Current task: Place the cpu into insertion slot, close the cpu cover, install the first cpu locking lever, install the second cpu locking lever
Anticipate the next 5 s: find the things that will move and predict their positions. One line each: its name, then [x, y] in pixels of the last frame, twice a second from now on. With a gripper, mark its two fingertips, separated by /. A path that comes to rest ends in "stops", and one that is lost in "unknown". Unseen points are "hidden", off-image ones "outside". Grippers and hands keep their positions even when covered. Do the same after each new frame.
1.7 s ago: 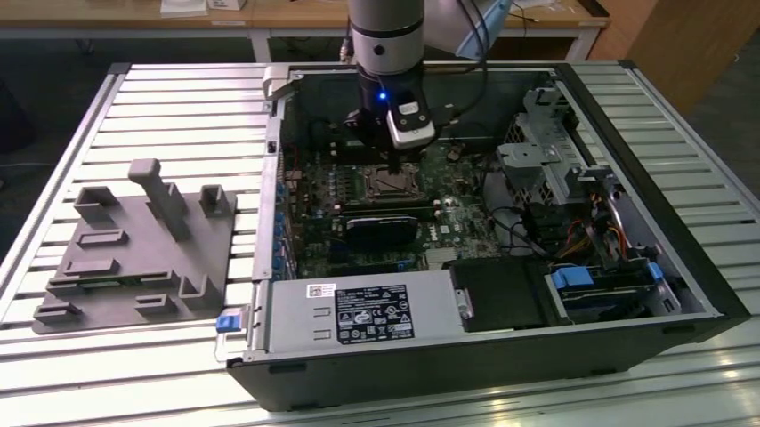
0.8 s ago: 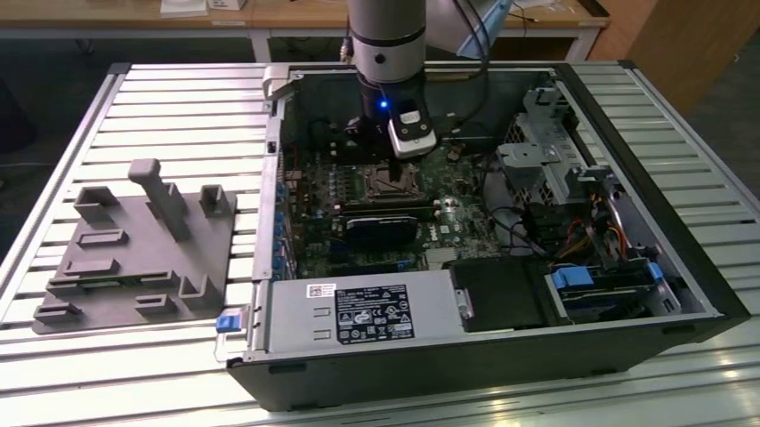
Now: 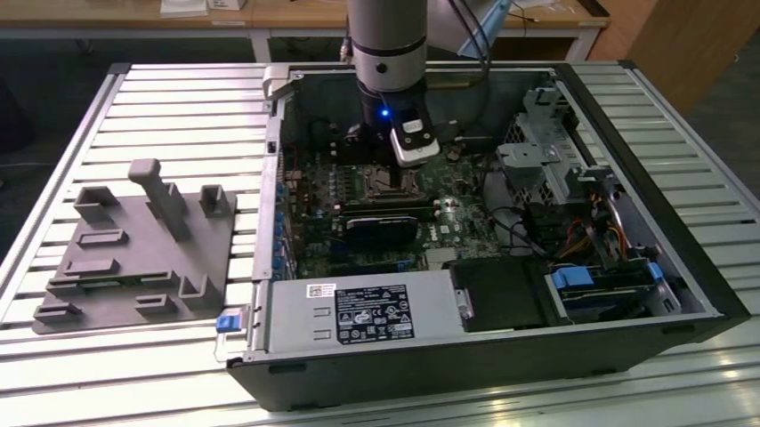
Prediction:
gripper: [397, 186]/[397, 186] [397, 191]/[397, 191] [395, 193]/[395, 193] [393, 195]/[393, 194] [388, 196]/[388, 196] [385, 198]/[385, 198] stops

